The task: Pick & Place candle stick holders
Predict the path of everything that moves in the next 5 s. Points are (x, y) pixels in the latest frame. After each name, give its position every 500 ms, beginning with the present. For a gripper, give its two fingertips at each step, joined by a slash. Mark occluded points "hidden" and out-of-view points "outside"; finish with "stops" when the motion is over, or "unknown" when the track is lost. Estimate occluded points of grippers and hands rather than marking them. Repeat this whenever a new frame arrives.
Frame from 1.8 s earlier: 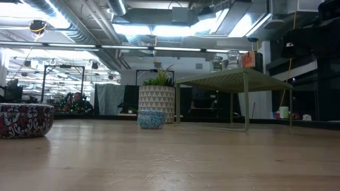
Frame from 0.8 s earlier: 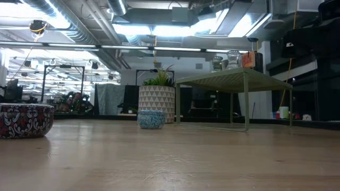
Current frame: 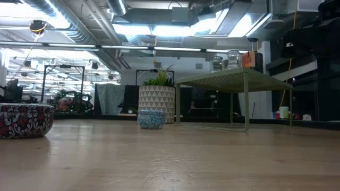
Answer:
ribbed glass candlestick holder: hidden hidden hidden hidden (10, 101) (89, 83) (189, 59) (231, 29) (239, 25) (221, 43) (211, 54)
robot's left gripper: outside outside outside outside outside (111, 40)/(112, 39) (180, 29)/(181, 28) (221, 12)/(222, 11) (232, 4)/(234, 3) (210, 34)/(211, 33) (202, 44)/(203, 43)
robot's right gripper: (291, 35)/(288, 36) (291, 35)/(288, 36) (291, 35)/(288, 36) (291, 35)/(288, 36) (291, 35)/(288, 36) (291, 35)/(288, 36) (291, 35)/(288, 36) (291, 35)/(288, 36) (291, 35)/(288, 36) (291, 35)/(288, 36) (283, 40)/(281, 40)

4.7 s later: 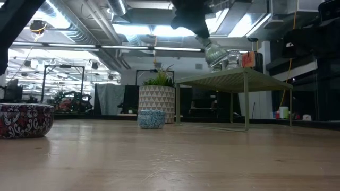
ribbed glass candlestick holder: (213, 51) (210, 56) (207, 60) (204, 62) (199, 63) stops
robot's left gripper: (206, 39)/(206, 38) (202, 44)/(202, 44) (199, 47)/(200, 47) (198, 51)/(198, 50) (200, 50)/(200, 50) (212, 38)/(213, 38) (204, 34)/(205, 32) (208, 48)/(207, 48) (197, 44)/(197, 44) (156, 35)/(156, 35) (138, 53)/(138, 53)
robot's right gripper: (291, 35)/(288, 36) (283, 39)/(281, 40) stops

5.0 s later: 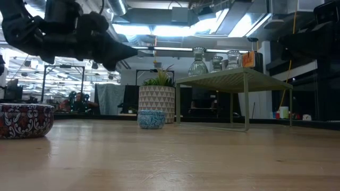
robot's left gripper: (138, 53)/(138, 53) (125, 58)/(125, 58) (108, 62)/(108, 62) (99, 72)/(99, 72) (95, 78)/(95, 78) stops
robot's right gripper: (283, 41)/(281, 41) (283, 41)/(281, 41) (283, 41)/(281, 41) (283, 41)/(281, 41) (283, 30)/(281, 31) (283, 22)/(282, 24) (279, 20)/(278, 22) outside outside (248, 14)/(248, 14) (258, 38)/(258, 38)

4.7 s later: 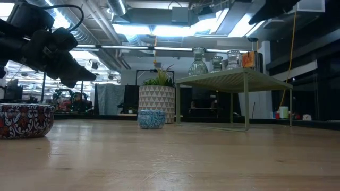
robot's right gripper: (252, 25)/(252, 25) (257, 41)/(257, 40) (257, 44)/(256, 44) (254, 47)/(254, 46) (255, 52)/(255, 52) (255, 56)/(256, 55) (252, 39)/(253, 41) (244, 19)/(243, 23) (227, 14)/(224, 16) (208, 24)/(206, 22) (201, 47)/(200, 45)

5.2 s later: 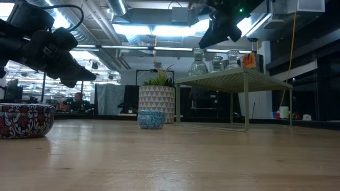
ribbed glass candlestick holder: (198, 63) (198, 63) (199, 63) (203, 62) (210, 55) (228, 45) (249, 48) (252, 53) (256, 59) (258, 62) (257, 62)
robot's right gripper: (202, 49)/(201, 46) (199, 55)/(198, 53) (200, 56)/(199, 55) (202, 55)/(202, 54) (210, 46)/(210, 46) (235, 24)/(235, 24) (254, 32)/(254, 32) (258, 48)/(258, 48) (258, 49)/(258, 49) (254, 47)/(252, 45) outside

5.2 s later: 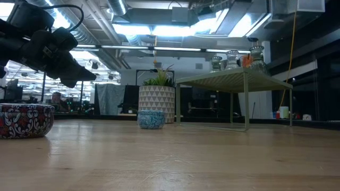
robot's right gripper: outside outside outside outside outside outside outside outside outside outside outside/(184, 10)

